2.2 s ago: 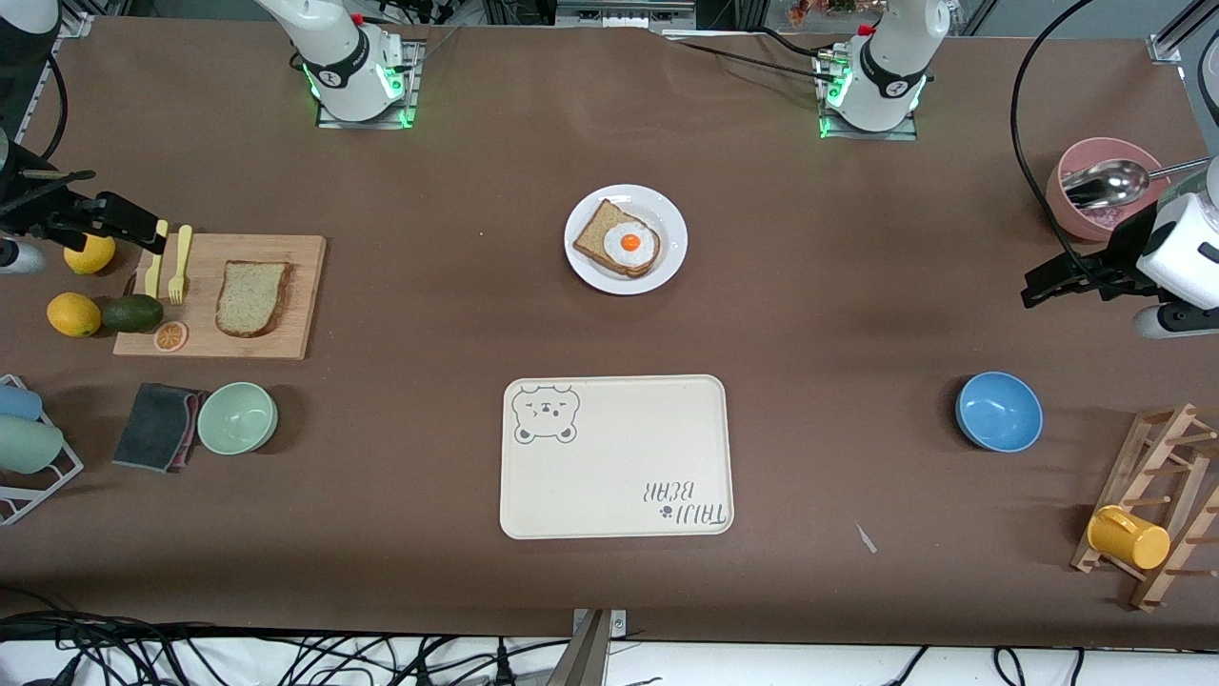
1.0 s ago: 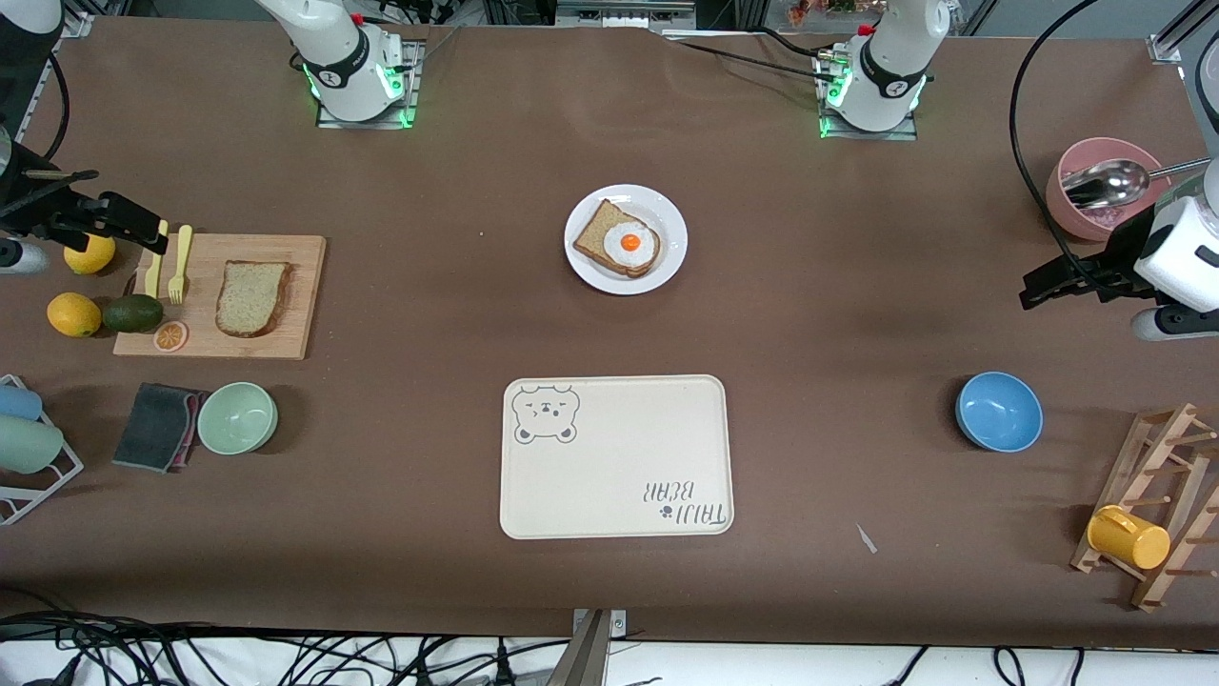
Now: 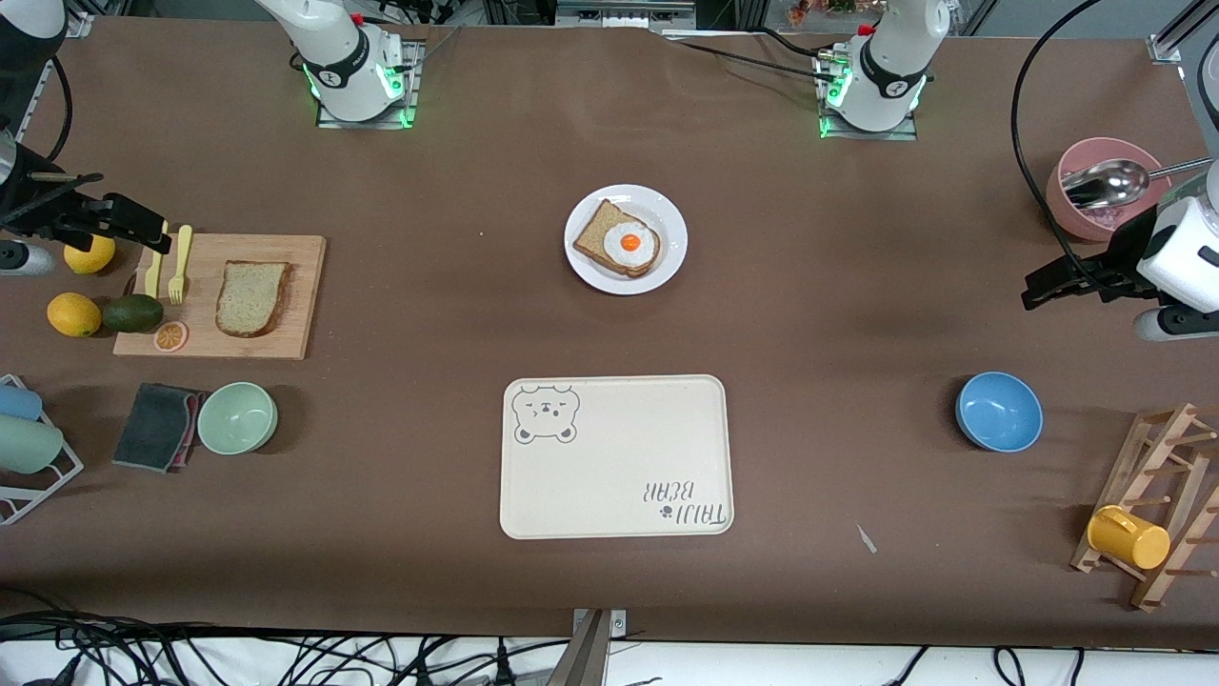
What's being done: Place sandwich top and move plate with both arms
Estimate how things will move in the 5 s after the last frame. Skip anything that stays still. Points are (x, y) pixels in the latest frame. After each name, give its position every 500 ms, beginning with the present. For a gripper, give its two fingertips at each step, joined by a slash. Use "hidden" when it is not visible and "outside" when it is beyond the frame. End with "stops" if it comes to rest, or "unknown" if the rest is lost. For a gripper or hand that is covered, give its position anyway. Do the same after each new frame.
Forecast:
robot's right gripper: (92, 244)/(164, 247) (110, 235)/(180, 238) (157, 247)/(226, 247) (202, 283)/(263, 286) (244, 305)/(279, 306) (246, 309)/(277, 311) (252, 315)/(281, 317) (254, 317)/(270, 318) (258, 317)/(267, 318) (255, 318)/(259, 319) (235, 320)/(240, 320)

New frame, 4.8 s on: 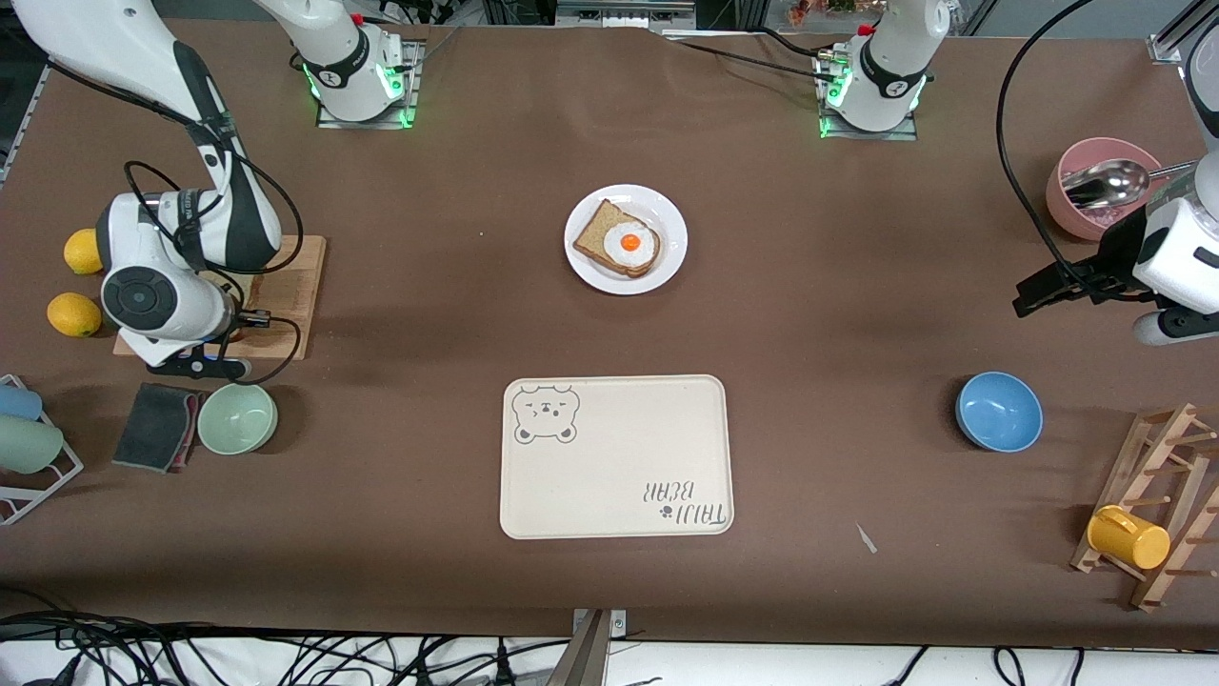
plain bread slice: hidden hidden (413, 263) hidden hidden (621, 228) (623, 227) hidden (625, 225) stops
robot's left gripper: (1018, 308)/(1088, 297) (1011, 308)/(1081, 297) (1016, 309)/(1085, 297) (1015, 308)/(1084, 295) (1013, 306)/(1081, 290) (1006, 306)/(1073, 289) (990, 312)/(1056, 297) (966, 313)/(1032, 300) (943, 324)/(1007, 313) (908, 321)/(966, 316) (878, 307)/(925, 307)
robot's right gripper: (235, 319)/(240, 320) (296, 311)/(301, 311) (435, 287)/(440, 287) (556, 257)/(561, 257) (631, 245)/(635, 245) (638, 240)/(642, 241) (625, 242)/(663, 246) (564, 258)/(621, 259) (392, 293)/(455, 285) (253, 308)/(319, 296) (202, 299)/(270, 286)

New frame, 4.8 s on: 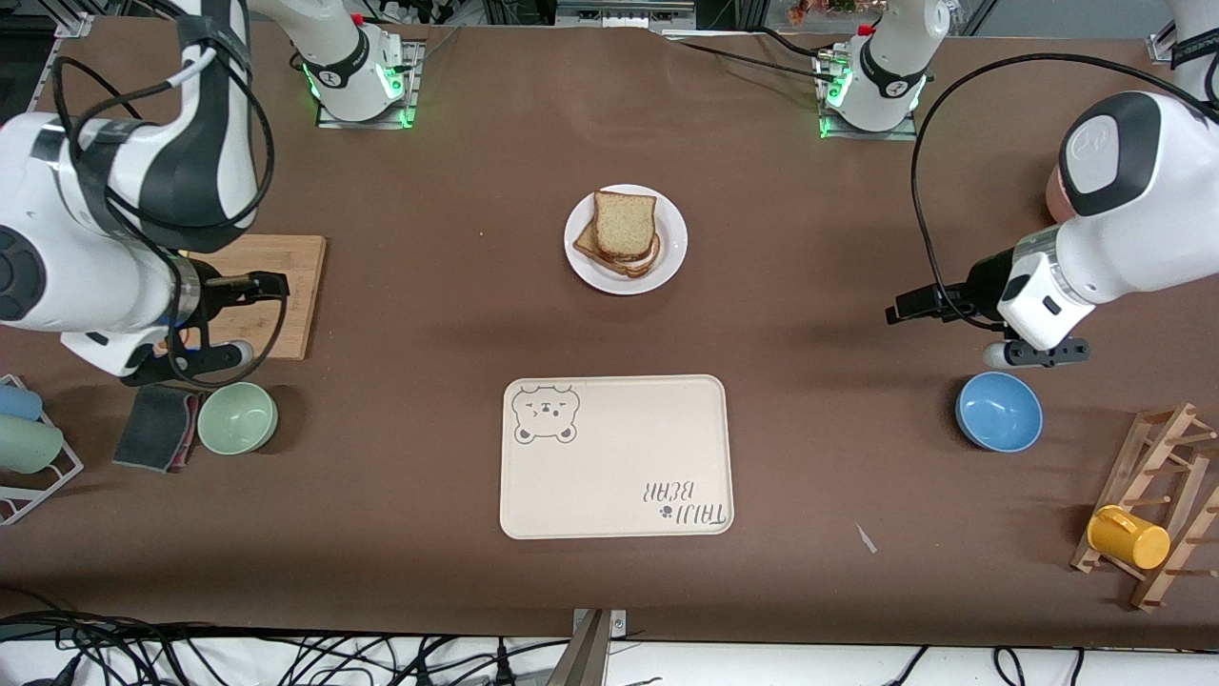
robot's left gripper: (888, 316)/(939, 315) (862, 291)/(900, 295) (829, 271)/(860, 280) (801, 253)/(824, 267) (742, 239)/(766, 256) (707, 232)/(732, 249) (676, 229)/(702, 243) (660, 232)/(687, 245) (661, 235)/(684, 247) (663, 240)/(676, 247) (666, 242)/(673, 245)
robot's right gripper: (210, 304)/(278, 292) (194, 295)/(260, 281) (182, 274)/(250, 265) (139, 236)/(211, 230) (109, 237)/(184, 233) (101, 235)/(176, 232) stops

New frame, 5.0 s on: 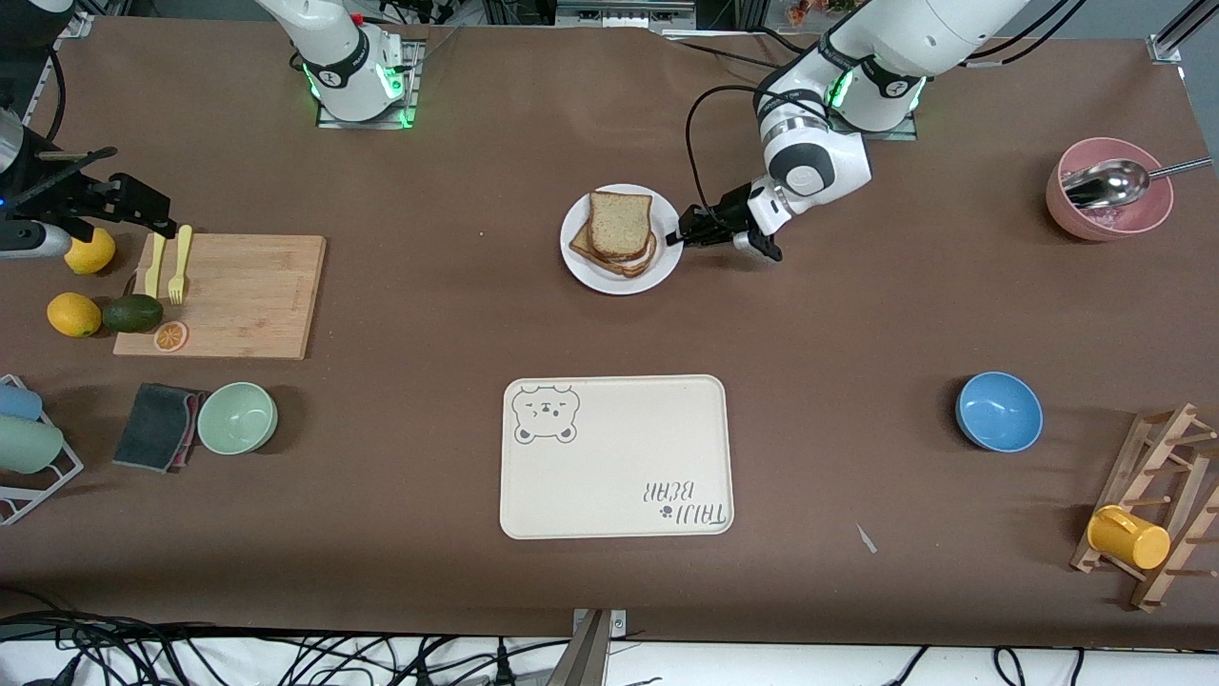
plain bread slice: (619, 225) (615, 227) (620, 245) (620, 268) (614, 311) (620, 373) (627, 424) (627, 439) stops
white round plate: (621, 238) (617, 240) (624, 257) (626, 280) (621, 323) (627, 385) (635, 436) (635, 450) stops
bread slice with fried egg: (613, 238) (612, 240) (617, 258) (619, 281) (614, 323) (619, 386) (629, 438) (630, 452) stops
robot's left gripper: (666, 242)/(672, 245) (667, 242)/(668, 243) (672, 253)/(673, 254) (678, 274)/(680, 274) (670, 306)/(671, 306) (678, 367)/(679, 367) (687, 420)/(688, 420) (684, 427)/(685, 427) (683, 429)/(686, 429) (695, 437)/(709, 436) (726, 457)/(740, 451)

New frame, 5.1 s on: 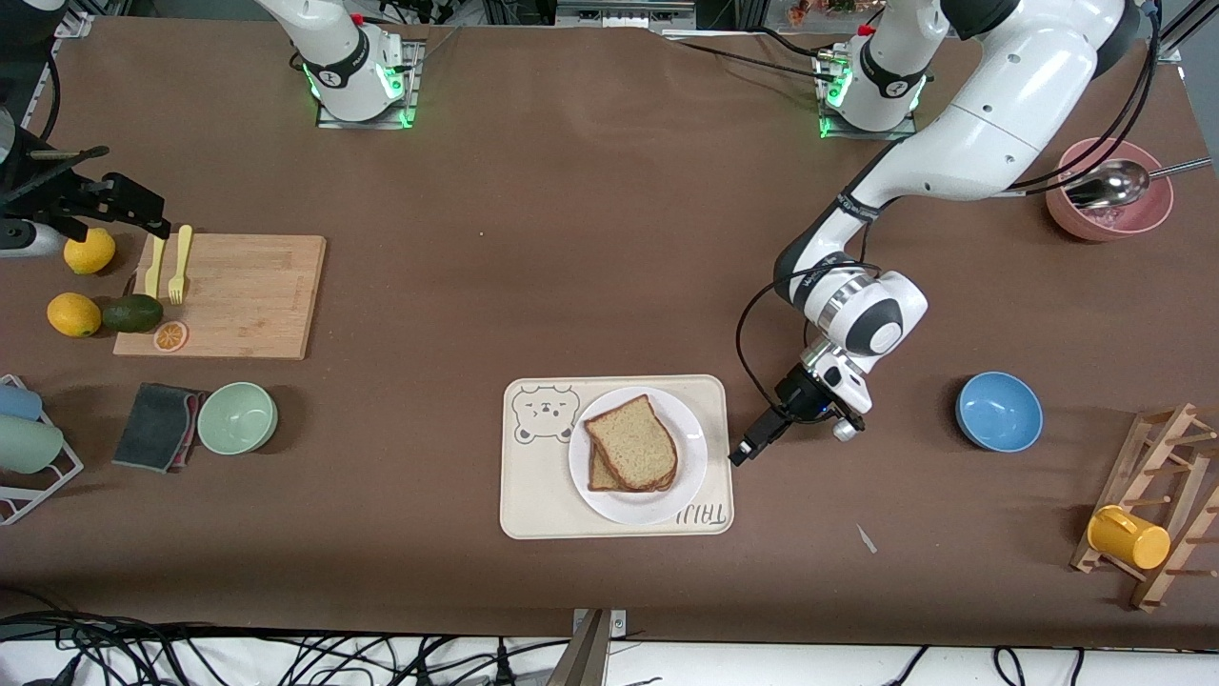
robot's left gripper: (731, 463)/(745, 457) (758, 480)/(768, 471) (776, 492)/(784, 479) (813, 493)/(831, 481) (882, 462)/(911, 457) (963, 419)/(1010, 415) (1027, 351)/(1085, 346) (1061, 290)/(1129, 284) (1045, 282)/(1115, 276) (1059, 261)/(1132, 253) (1061, 255)/(1134, 248)

